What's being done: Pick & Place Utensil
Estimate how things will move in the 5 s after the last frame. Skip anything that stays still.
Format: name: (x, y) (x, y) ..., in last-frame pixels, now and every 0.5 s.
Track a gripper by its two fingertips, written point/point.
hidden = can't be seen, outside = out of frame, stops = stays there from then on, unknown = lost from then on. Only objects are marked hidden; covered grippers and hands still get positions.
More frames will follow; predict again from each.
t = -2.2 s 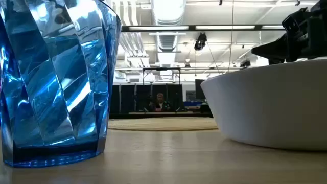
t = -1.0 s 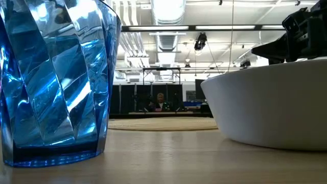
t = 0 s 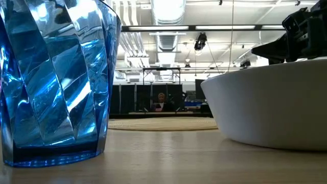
robot's left gripper: (76, 43)/(76, 43) (76, 43)/(76, 43) (76, 43)/(76, 43) (76, 43)/(76, 43) (76, 43)/(76, 43) (76, 43)/(76, 43) (77, 44)/(77, 44) (78, 41)/(77, 41) (80, 18)/(80, 18) (80, 16)/(80, 15) (80, 13)/(80, 13)
robot's right gripper: (252, 52)/(252, 52) (252, 52)/(252, 52) (252, 52)/(252, 52) (252, 52)/(252, 52) (252, 52)/(252, 52) (252, 49)/(252, 49) (252, 49)/(252, 49) (253, 45)/(250, 49) (255, 21)/(249, 31) (242, 12)/(238, 24) (250, 8)/(240, 24)

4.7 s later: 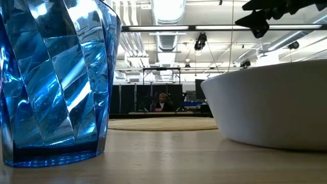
white bowl: (301, 104) (301, 104) (301, 104) (301, 104) (301, 104) (301, 104) (300, 103) (293, 97) (286, 92) (222, 50) (183, 27)
robot's right gripper: (243, 10)/(236, 24) (259, 3)/(245, 21) (259, 1)/(244, 20) (268, 23)/(249, 40) (261, 58)/(244, 67) (261, 85)/(244, 90) (256, 93)/(242, 96) (254, 97)/(249, 99) (243, 81)/(242, 81) (210, 44)/(210, 44) (196, 35)/(196, 36)

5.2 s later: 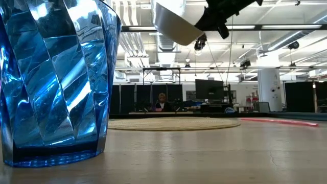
white bowl: (177, 26) (175, 51) (174, 84) (169, 99) (165, 106) (166, 109) stops
robot's left gripper: (82, 17)/(82, 17) (82, 18)/(82, 17) (82, 18)/(82, 18) (82, 18)/(82, 18) (82, 18)/(82, 18) (82, 18)/(82, 18) (82, 18)/(82, 18) (83, 20)/(82, 18) (83, 15)/(80, 7) (93, 14)/(90, 4) (108, 12)/(106, 3)
robot's right gripper: (193, 29)/(193, 29) (187, 49)/(187, 49) (186, 82)/(186, 82) (183, 94)/(184, 94) (175, 98)/(175, 99) (176, 99)/(176, 99) (176, 97)/(178, 100) (185, 77)/(187, 81) (200, 44)/(199, 49) (214, 35)/(211, 41) (215, 32)/(212, 36)

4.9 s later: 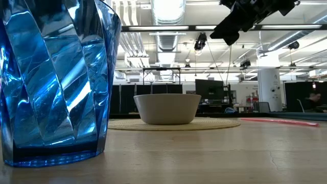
blue faceted cup: (55, 78) (55, 78) (55, 78) (55, 78) (55, 78) (55, 78) (55, 78) (51, 75) (46, 72) (42, 57) (86, 32)
robot's left gripper: (106, 18)/(105, 9) (108, 8)/outside (98, 3)/outside outside outside (94, 7)/outside (97, 30)/(88, 9) (94, 49)/(85, 31) (91, 45)/(87, 39) (86, 38)/(86, 37) (105, 8)/(104, 7)
robot's right gripper: (215, 31)/(212, 36) (215, 37)/(213, 41) (215, 46)/(212, 50) stops

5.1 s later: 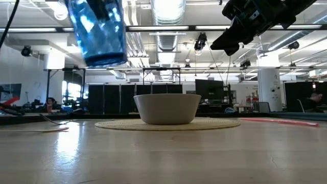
blue faceted cup: (98, 27) (119, 21) (129, 44) (128, 59) (131, 76) (130, 92) (130, 98) (127, 101) stops
robot's left gripper: (108, 7)/(108, 6) (117, 9)/(117, 9) (120, 30)/(120, 30) (120, 47)/(120, 47) (125, 66)/(125, 66) (124, 81)/(124, 81) (124, 85)/(124, 85) (122, 88)/(122, 88) (121, 91)/(122, 91) (120, 92)/(122, 91) (119, 92)/(124, 90)

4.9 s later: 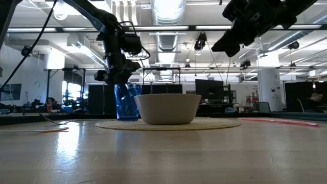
robot's left gripper: (119, 92)/(124, 91) (119, 84)/(125, 83) (118, 63)/(123, 60) (120, 44)/(124, 39) (135, 34)/(137, 27) (143, 31)/(144, 23) (148, 26)/(149, 18) stops
robot's right gripper: (215, 47)/(213, 49) (215, 48)/(213, 49) (214, 46)/(213, 49) (226, 44)/(226, 46) (242, 30)/(242, 33) (268, 57)/(269, 59) (273, 72)/(273, 73) (275, 89)/(276, 89) (284, 101)/(285, 101) (282, 108)/(284, 108) (284, 120)/(288, 119)

